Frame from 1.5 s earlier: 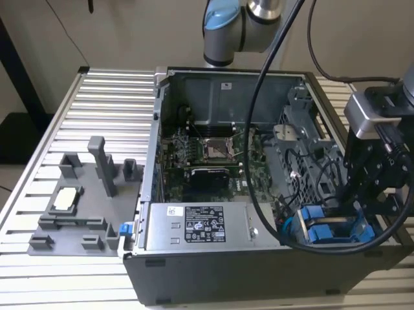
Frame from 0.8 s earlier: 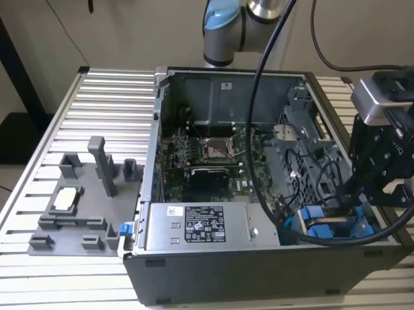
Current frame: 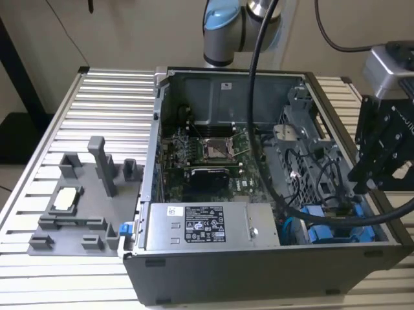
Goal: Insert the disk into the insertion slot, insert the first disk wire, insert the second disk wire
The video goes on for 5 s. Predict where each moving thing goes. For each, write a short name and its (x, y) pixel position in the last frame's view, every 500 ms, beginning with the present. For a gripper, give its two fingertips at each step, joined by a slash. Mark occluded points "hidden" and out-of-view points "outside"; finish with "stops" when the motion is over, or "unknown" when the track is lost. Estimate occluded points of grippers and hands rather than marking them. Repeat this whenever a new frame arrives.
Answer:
gripper: (349, 179)/(352, 187) (349, 173)/(353, 181) (343, 170)/(347, 178) (336, 167)/(339, 176) (330, 164)/(333, 172) (326, 159)/(329, 167) (321, 154)/(324, 162) (317, 150)/(320, 157) (316, 148)/(319, 156) (314, 150)/(316, 157) (312, 150)/(315, 158)

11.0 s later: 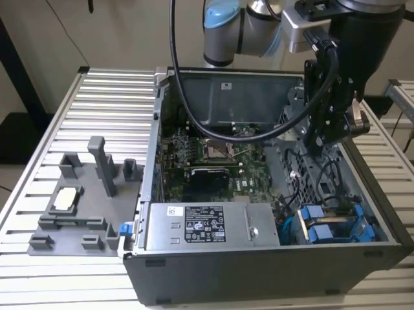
black disk cable with white tag: (294, 171) (294, 171) (294, 171) (294, 171) (294, 170) (295, 170) (297, 171) (299, 172) (300, 174) stops
gripper: (306, 152)/(307, 156) (304, 152)/(307, 159) (304, 154)/(307, 160) (304, 154)/(307, 160) (304, 156)/(306, 158) (306, 158)/(307, 160) (312, 163)/(313, 166) (317, 169)/(318, 172) (320, 175)/(321, 178) (323, 181)/(324, 184) (323, 178)/(324, 181)

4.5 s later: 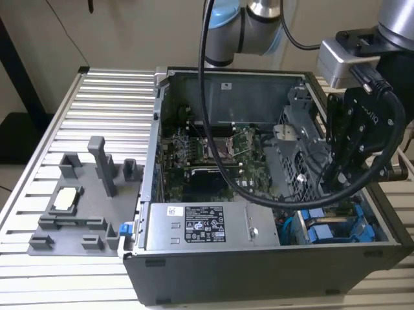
gripper: (323, 181)/(324, 184) (323, 178)/(324, 181) (322, 181)/(324, 184) (327, 184)/(328, 187) (329, 187)/(331, 190) (327, 190)/(328, 194) (327, 191)/(328, 194) (325, 193)/(327, 196) (326, 195)/(327, 198) stops

